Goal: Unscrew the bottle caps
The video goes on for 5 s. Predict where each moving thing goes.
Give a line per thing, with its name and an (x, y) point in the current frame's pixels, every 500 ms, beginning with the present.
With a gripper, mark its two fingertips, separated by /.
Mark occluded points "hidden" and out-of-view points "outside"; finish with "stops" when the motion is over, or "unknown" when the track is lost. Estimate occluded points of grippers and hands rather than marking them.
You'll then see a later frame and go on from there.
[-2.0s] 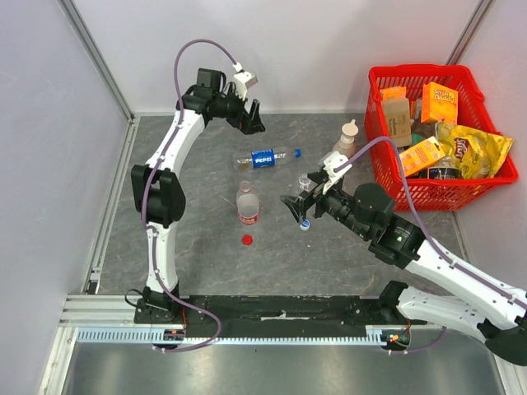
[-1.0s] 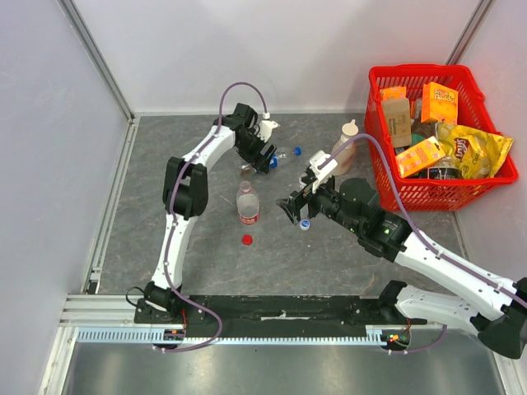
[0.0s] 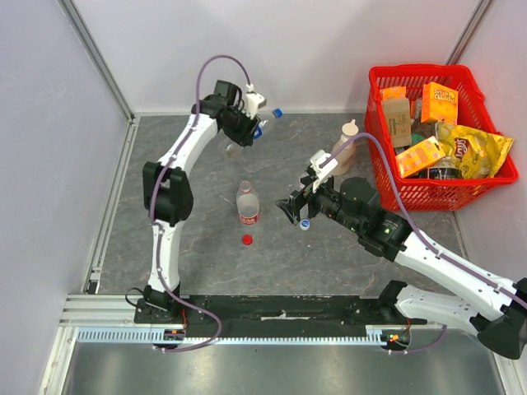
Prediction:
clear bottle with blue label: (250, 134) (243, 154) (237, 175) (231, 193) (232, 194) (233, 198) (237, 207) stops
blue bottle cap: (278, 113) (270, 130) (263, 148) (258, 165) (256, 164) (251, 166) (250, 175) stops
robot's left gripper: (243, 137)/(253, 145) (225, 112)/(237, 122) (218, 173)/(228, 184) (227, 197)/(235, 209) (229, 198)/(237, 211) (227, 195)/(240, 216) (238, 204)/(245, 225) (243, 212)/(245, 223) (240, 210)/(243, 220) stops
robot's right gripper: (277, 200)/(299, 180) (267, 201)/(287, 181) (257, 199)/(275, 179) (250, 184)/(265, 168) (243, 171)/(251, 164) (241, 170)/(245, 166) (240, 183)/(242, 176) (241, 184)/(244, 177) (248, 179)/(260, 159) (248, 172)/(257, 164) (246, 173)/(250, 169)

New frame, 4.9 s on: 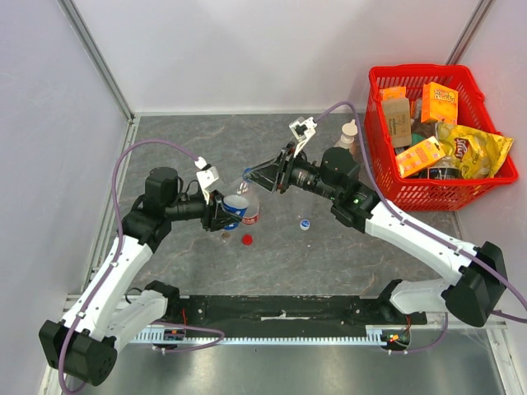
clear bottle with blue label: (235, 208) (235, 209) (237, 218) (238, 227) (240, 232) (240, 223) (231, 209) (222, 197) (217, 190) (219, 193) (222, 192)
blue bottle cap: (249, 174) (249, 175) (255, 187) (261, 199) (264, 207) (266, 198) (257, 180) (246, 167) (239, 160) (240, 163) (246, 166)
robot's left gripper: (237, 208)/(241, 218) (237, 210)/(241, 220) (240, 215)/(242, 227) (244, 229)/(241, 241) (245, 232)/(241, 243) (244, 224)/(243, 234) (233, 207)/(236, 217) (218, 196)/(225, 205) (213, 193)/(220, 200) (216, 195)/(223, 203) (216, 196)/(223, 204)
robot's right gripper: (246, 173)/(250, 170) (245, 176)/(249, 172) (248, 185)/(250, 178) (259, 206)/(258, 196) (263, 212)/(261, 201) (266, 202)/(269, 170) (259, 177)/(274, 156) (244, 169)/(260, 156) (232, 165)/(244, 159) (235, 161)/(244, 158) (240, 162)/(245, 160)

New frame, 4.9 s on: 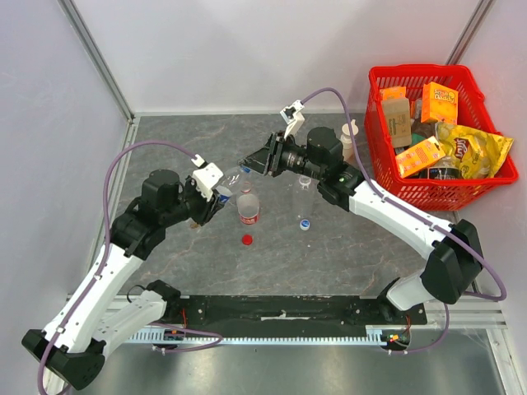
clear bottle with blue label: (221, 193) (224, 192) (229, 198) (237, 212) (245, 226) (247, 230) (245, 225) (243, 219) (235, 209) (222, 198) (213, 190)
blue bottle cap: (245, 166) (248, 166) (255, 170) (263, 181) (272, 199) (276, 205) (274, 198) (272, 192) (260, 179) (244, 167) (231, 158)
robot's left gripper: (216, 196)/(223, 204) (219, 195)/(226, 203) (228, 200)/(234, 208) (240, 213)/(242, 223) (248, 228)/(247, 238) (251, 233)/(248, 242) (251, 228)/(249, 238) (247, 222)/(248, 232) (236, 206)/(240, 214) (218, 196)/(224, 203) (209, 194)/(217, 200)
robot's right gripper: (240, 162)/(245, 160) (242, 161)/(246, 159) (248, 167)/(251, 162) (257, 183)/(258, 174) (268, 201)/(265, 190) (272, 208)/(269, 195) (276, 217)/(271, 177) (272, 205)/(272, 169) (258, 181)/(267, 158) (241, 167)/(254, 157) (229, 157)/(237, 154)

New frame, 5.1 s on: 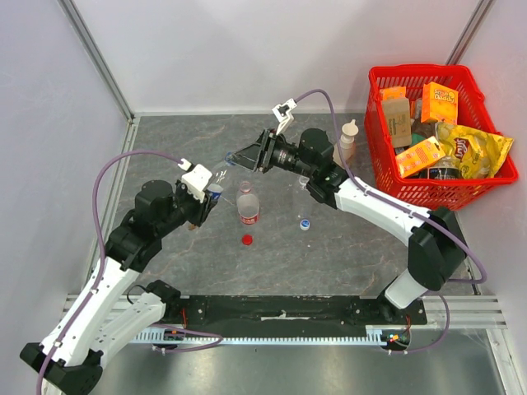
clear bottle with blue label: (212, 190) (212, 190) (216, 190) (224, 197) (234, 211) (243, 224) (247, 233) (247, 233) (247, 229) (239, 218) (228, 205)
blue bottle cap: (231, 159) (231, 159) (234, 158) (241, 163) (252, 179) (260, 194) (265, 204) (264, 204) (267, 200) (259, 188) (246, 173)
robot's left gripper: (209, 194)/(216, 200) (210, 195)/(217, 200) (214, 195)/(221, 202) (227, 201)/(232, 208) (239, 212)/(242, 221) (250, 230)/(249, 240) (254, 238)/(249, 247) (253, 238)/(249, 247) (253, 235)/(251, 244) (246, 222)/(248, 230) (228, 202)/(233, 210)
robot's right gripper: (228, 157)/(233, 156) (228, 158)/(231, 157) (230, 159)/(233, 157) (237, 165)/(238, 160) (250, 183)/(249, 175) (259, 202)/(255, 191) (263, 210)/(258, 199) (267, 222)/(253, 192) (271, 216)/(262, 177) (261, 183)/(270, 154) (255, 167)/(271, 150)

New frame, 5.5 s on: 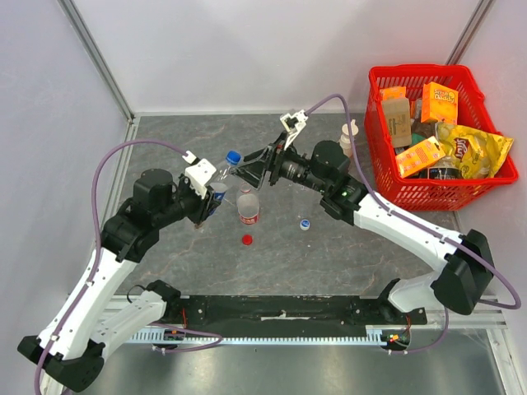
clear bottle with blue label: (216, 191) (216, 191) (216, 193) (216, 195) (223, 202) (235, 216) (244, 235) stops
blue bottle cap: (233, 157) (233, 157) (233, 160) (232, 163) (241, 168) (255, 183) (269, 208) (273, 214) stops
robot's left gripper: (213, 195)/(220, 201) (214, 195)/(221, 201) (214, 197)/(221, 204) (215, 199)/(222, 205) (221, 204)/(227, 212) (240, 218)/(242, 227) (250, 240)/(247, 250) (249, 245)/(245, 254) stops
robot's right gripper: (232, 168)/(245, 157) (229, 162)/(238, 156) (227, 160)/(234, 156) (228, 158)/(232, 156) (235, 165)/(238, 162) (249, 184)/(249, 176) (264, 211)/(261, 200) (269, 220)/(264, 209) (270, 222)/(265, 211) (272, 224)/(267, 212) (273, 229)/(262, 197)

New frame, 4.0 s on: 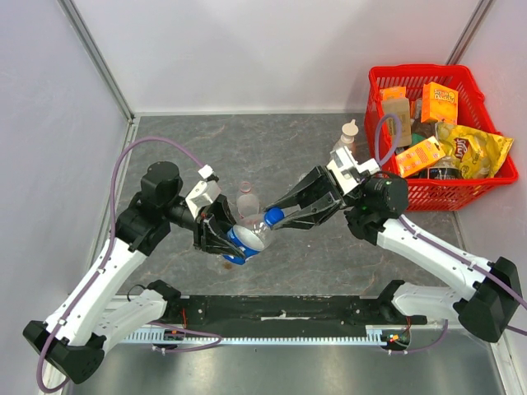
clear bottle with blue label: (245, 240) (245, 240) (244, 238) (244, 231) (238, 216) (231, 207) (225, 198) (224, 198) (225, 200) (228, 205) (235, 217)
blue bottle cap: (274, 216) (274, 218) (270, 217) (269, 211) (262, 190) (253, 177) (243, 164) (243, 165) (247, 168) (253, 171) (263, 176)
robot's left gripper: (250, 245)/(245, 254) (250, 246)/(245, 255) (249, 243)/(244, 254) (249, 234)/(247, 244) (241, 215)/(243, 225) (229, 202)/(234, 210) (225, 200)/(230, 207) (224, 200)/(230, 207) (224, 201)/(230, 208) (231, 207)/(236, 215) (246, 227)/(247, 236)
robot's right gripper: (270, 223)/(265, 211) (272, 223)/(267, 212) (273, 230)/(261, 195) (280, 223)/(274, 180) (268, 180)/(278, 149) (240, 162)/(255, 150) (236, 160)/(248, 154) (239, 162)/(248, 159) (241, 163)/(246, 161) (248, 166)/(251, 162) (258, 170)/(260, 163)

